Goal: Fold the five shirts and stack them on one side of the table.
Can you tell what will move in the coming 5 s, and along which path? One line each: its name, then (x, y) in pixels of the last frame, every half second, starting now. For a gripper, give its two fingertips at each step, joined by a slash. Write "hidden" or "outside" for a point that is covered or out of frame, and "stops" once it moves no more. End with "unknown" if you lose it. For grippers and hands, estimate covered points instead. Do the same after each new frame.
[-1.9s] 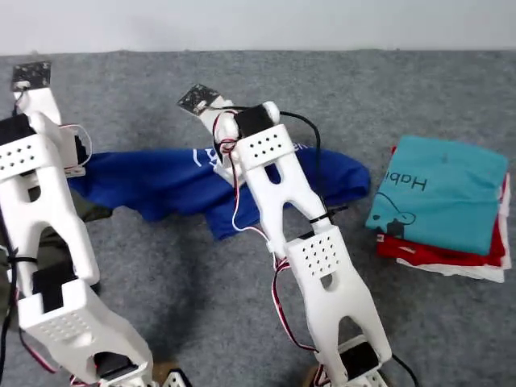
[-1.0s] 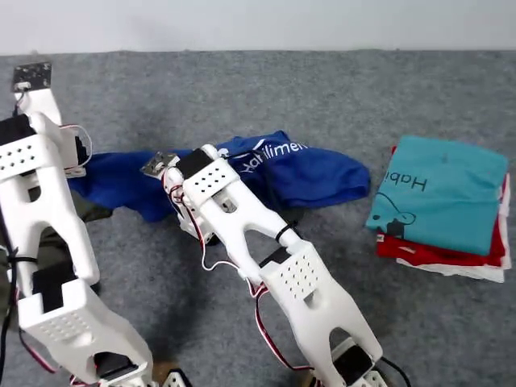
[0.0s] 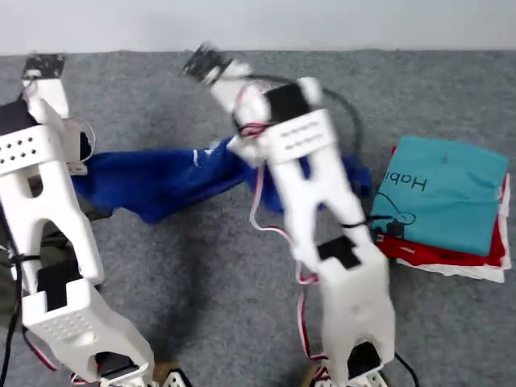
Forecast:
blue printed T-shirt: (223, 177) (222, 136) (217, 123) (211, 142) (214, 184) (206, 188) (211, 200) (218, 194) (223, 179) (223, 198) (218, 219)
left gripper: (81, 167)/(86, 161) (37, 91)/(44, 86) (8, 56)/(12, 49) (0, 76)/(0, 66) (0, 105)/(1, 95) (20, 107)/(24, 98) (94, 108)/(99, 101) (120, 97)/(125, 91) (121, 75)/(127, 69) (127, 115)/(133, 110) (139, 163)/(145, 157)
right gripper: (256, 156)/(263, 152) (361, 92)/(369, 85) (420, 57)/(430, 40) (444, 77)/(461, 51) (454, 144)/(473, 115) (413, 154)/(426, 133) (363, 135)/(371, 125) (348, 107)/(356, 97) (342, 94)/(350, 82) (335, 118)/(343, 109) (330, 179)/(336, 173)

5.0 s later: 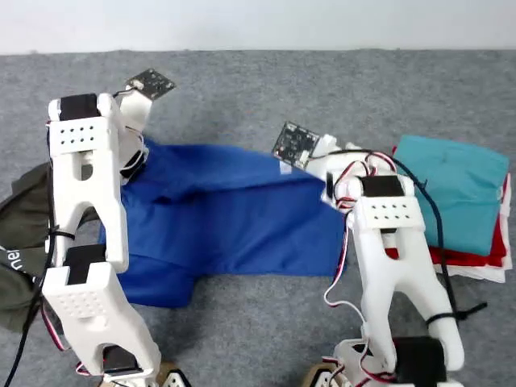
blue printed T-shirt: (218, 219) (213, 227) (215, 231) (215, 234) (214, 235) (214, 235) (214, 235) (215, 234) (216, 234) (219, 231) (223, 229)
left gripper: (139, 163)/(145, 157) (110, 213)/(116, 207) (116, 261)/(122, 256) (106, 273)/(118, 267) (77, 269)/(97, 257) (52, 262)/(74, 239) (11, 285)/(30, 272) (14, 294)/(33, 282) stops
right gripper: (330, 179)/(336, 173) (333, 223)/(339, 217) (333, 244)/(339, 238) (335, 252)/(346, 243) (323, 255)/(341, 241) (285, 258)/(305, 243) (181, 286)/(193, 269) (129, 315)/(137, 298) (130, 299)/(134, 291) (148, 266)/(154, 258) (167, 233)/(174, 225)

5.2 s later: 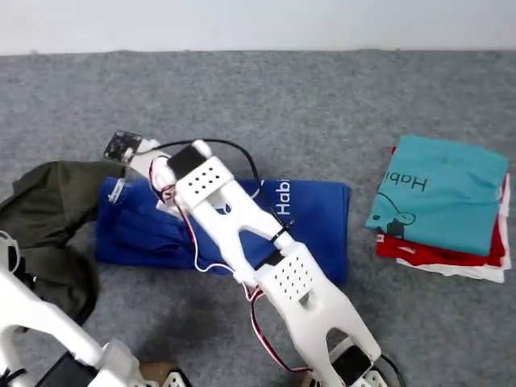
left gripper: (14, 294)/(34, 284) (14, 294)/(34, 284) (15, 295)/(34, 285) (16, 296)/(35, 285) (16, 296)/(35, 285) (16, 296)/(35, 285) (17, 289)/(36, 277) (18, 286)/(37, 273) (18, 286)/(37, 273) (27, 274)/(48, 261) (42, 260)/(62, 248)
right gripper: (174, 219)/(182, 211) (150, 250)/(156, 243) (154, 238)/(160, 231) (153, 231)/(158, 225) (150, 233)/(155, 226) (158, 224)/(163, 217) (165, 229)/(171, 223) (167, 233)/(172, 227) (178, 212)/(184, 205) (235, 211)/(247, 205) (299, 224)/(322, 218)

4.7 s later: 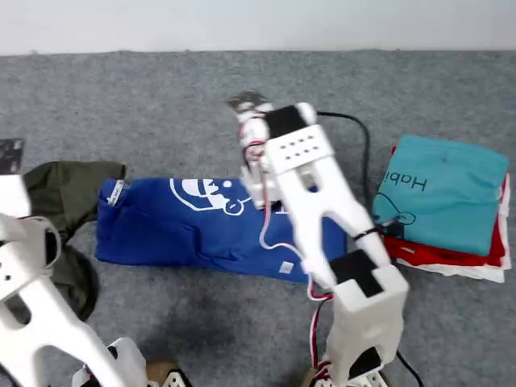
blue printed T-shirt: (223, 227) (223, 227) (224, 227) (224, 227) (246, 227) (270, 228) (247, 229) (233, 228) (226, 226) (218, 223) (218, 223)
left gripper: (34, 266)/(55, 253) (47, 256)/(66, 245) stops
right gripper: (268, 218)/(282, 211) (319, 229)/(348, 223) (323, 234)/(338, 231) (325, 233)/(334, 231) (349, 228)/(357, 226) (354, 227)/(361, 225) (280, 227)/(286, 222) (236, 222)/(242, 216) (212, 214)/(219, 209) (189, 206)/(196, 201) (193, 210)/(201, 204)

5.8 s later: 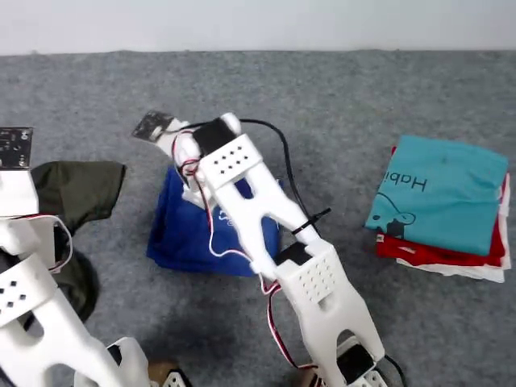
left gripper: (42, 258)/(61, 247) (14, 280)/(31, 268) (11, 284)/(27, 272) (11, 285)/(27, 273) (11, 285)/(27, 273) (11, 285)/(28, 273) (12, 285)/(29, 273) (15, 285)/(32, 273) stops
right gripper: (201, 216)/(210, 208) (148, 259)/(154, 252) (156, 240)/(162, 234) (151, 262)/(156, 256) (201, 241)/(207, 235) (234, 254)/(241, 249) (226, 240)/(233, 234) (228, 240)/(237, 234) (235, 234)/(261, 228) (247, 234)/(294, 228) (251, 246)/(285, 242)

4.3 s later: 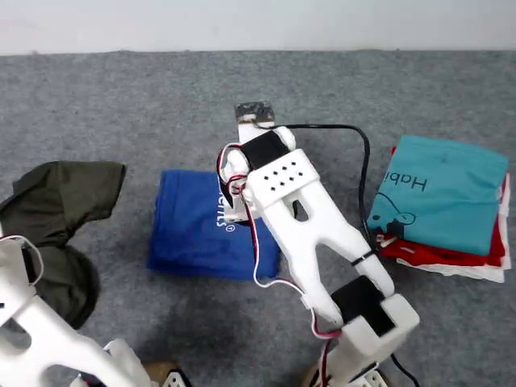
blue printed T-shirt: (216, 224) (216, 224) (216, 224) (240, 221) (262, 206) (262, 189) (263, 188) (263, 188) (263, 188) (264, 188) (267, 192)
right gripper: (245, 225)/(295, 219) (250, 247)/(293, 242) (252, 246)/(272, 243) (286, 226)/(295, 224) (309, 193)/(315, 189) (305, 168)/(310, 160) (301, 164)/(311, 147) (279, 214)/(291, 205) (286, 238)/(294, 234) (274, 215)/(281, 210) (256, 218)/(263, 213)

